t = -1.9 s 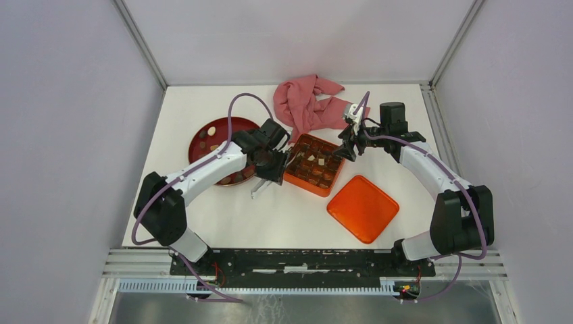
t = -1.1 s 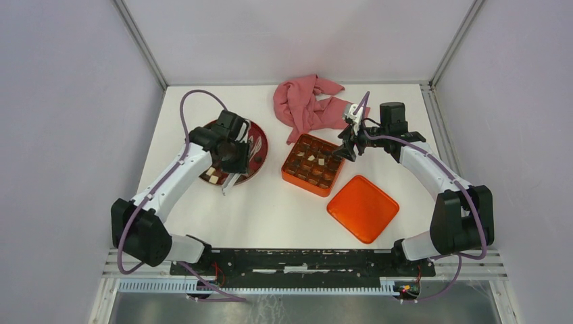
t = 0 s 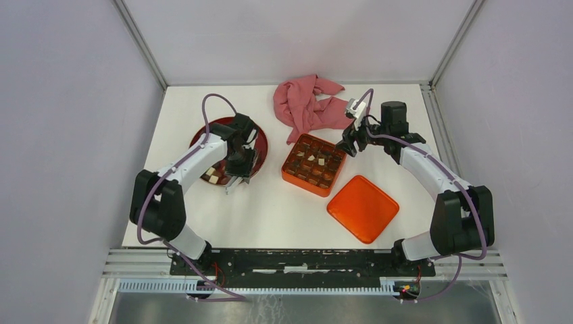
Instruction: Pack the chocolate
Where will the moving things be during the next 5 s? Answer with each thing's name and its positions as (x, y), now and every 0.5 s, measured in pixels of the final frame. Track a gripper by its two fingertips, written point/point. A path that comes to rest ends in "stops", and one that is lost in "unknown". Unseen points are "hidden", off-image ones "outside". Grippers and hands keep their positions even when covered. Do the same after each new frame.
metal tongs: (244, 174) (244, 174) (243, 172) (241, 169) (244, 165) (262, 167) (282, 177) (283, 179) (282, 179) (282, 179) (268, 168)
robot's left gripper: (239, 180)/(248, 182) (239, 179)/(248, 181) (239, 178)/(247, 179) (236, 175)/(244, 176) (238, 170)/(246, 171) (266, 173)/(273, 175) (280, 184)/(288, 187) (282, 184)/(289, 187) (281, 184)/(288, 187) (280, 184)/(288, 187) (273, 177)/(281, 179)

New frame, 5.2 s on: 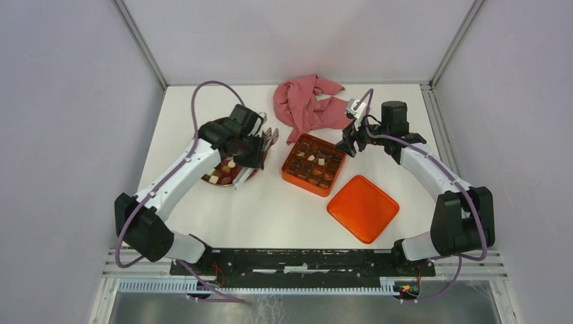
metal tongs: (256, 159) (228, 170) (228, 171) (227, 171) (226, 171) (225, 173) (226, 177) (227, 174) (235, 169) stops
robot's left gripper: (254, 166)/(263, 167) (226, 175)/(235, 176) (225, 180)/(234, 180) (221, 181)/(231, 181) (220, 182)/(232, 182) (222, 183)/(231, 184) (223, 187)/(231, 188) (223, 184)/(232, 184) (229, 176)/(237, 176) (239, 173)/(247, 173) (231, 178)/(239, 178)

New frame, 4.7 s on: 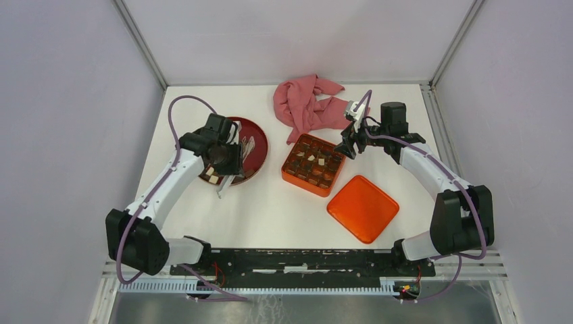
metal tongs: (235, 167) (238, 170) (266, 178) (295, 184) (295, 184) (294, 184) (278, 170) (243, 166) (244, 173) (250, 175) (260, 174)
dark red round plate: (228, 150) (228, 150) (228, 150) (228, 150) (228, 150) (228, 150) (228, 150) (228, 150) (228, 150) (231, 151) (242, 151)
cream oval chocolate: (249, 141) (254, 144) (287, 155) (320, 165) (317, 170) stops
robot's left gripper: (235, 175)/(243, 175) (236, 179)/(243, 179) (272, 183)/(279, 185) (295, 191)/(302, 194) (293, 190)/(300, 193) (293, 190)/(300, 192) (275, 172)/(282, 173) (242, 172)/(248, 173) (243, 179)/(248, 180) (251, 183)/(256, 183) (263, 181)/(267, 181)

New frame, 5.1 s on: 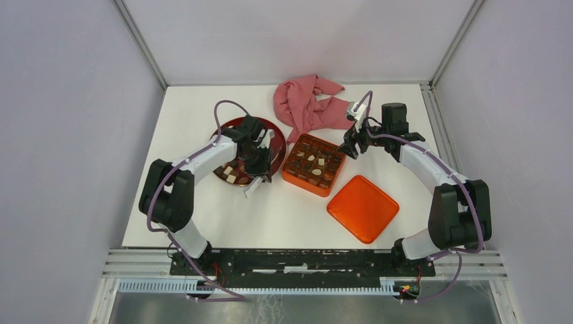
metal tongs: (263, 174) (269, 175) (273, 172) (264, 166) (247, 168) (237, 169) stops
dark red round plate: (247, 151) (254, 151) stops
robot's left gripper: (267, 181)/(271, 181) (274, 181)/(278, 182) (277, 180)/(281, 181) (270, 170)/(275, 171) (243, 175)/(248, 176) (235, 176)/(242, 177) (230, 174)/(241, 176) (232, 175)/(241, 176) (233, 176)/(241, 177) (236, 173)/(243, 173) (237, 173)/(245, 174)
robot's right gripper: (338, 148)/(345, 135) (343, 155)/(352, 142) (349, 152)/(358, 141) (342, 150)/(349, 139) (339, 152)/(345, 141) stops

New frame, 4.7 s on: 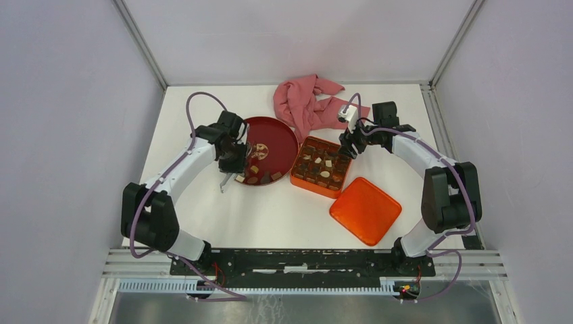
metal tongs: (236, 167) (239, 167) (240, 168) (241, 169) (246, 166) (256, 165) (282, 176) (300, 189) (306, 192) (310, 192) (312, 191)
orange chocolate box: (321, 167) (321, 167) (322, 167) (323, 163) (328, 150) (324, 165) (323, 170) stops
cream oval chocolate: (325, 174) (325, 174) (325, 174) (327, 170) (331, 158) (327, 173) stops
robot's left gripper: (236, 174)/(244, 175) (240, 172)/(247, 172) (241, 175)/(249, 176) (243, 177)/(250, 177) (246, 172)/(253, 172) (258, 171)/(264, 172) (285, 183)/(291, 186) (299, 199)/(305, 202) (308, 200)/(314, 204) stops
robot's right gripper: (338, 151)/(344, 139) (337, 147)/(342, 135) (333, 149)/(336, 139) (335, 144)/(335, 144) (342, 123)/(342, 123) (338, 142)/(338, 142) (338, 152)/(340, 148) (345, 145)/(352, 133) stops

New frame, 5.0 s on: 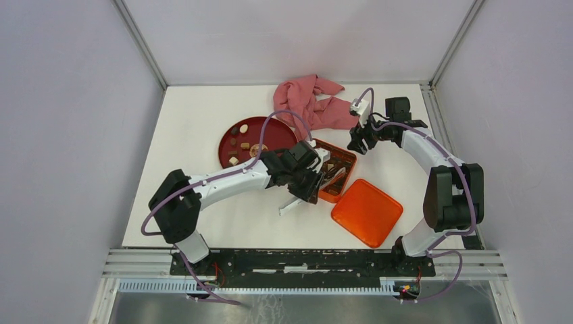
metal tongs: (312, 191) (264, 152) (236, 161) (231, 164) (232, 163) (233, 164) (233, 163) (235, 163) (250, 175) (266, 186) (277, 192)
robot's left gripper: (309, 198)/(316, 202) (265, 159)/(273, 159) (232, 167)/(243, 167) (228, 171)/(239, 171) (229, 168)/(240, 168) (231, 169)/(241, 169) (233, 170)/(242, 171) (232, 167)/(241, 167) (240, 173)/(248, 174) (265, 193)/(273, 195) (275, 197)/(283, 200)

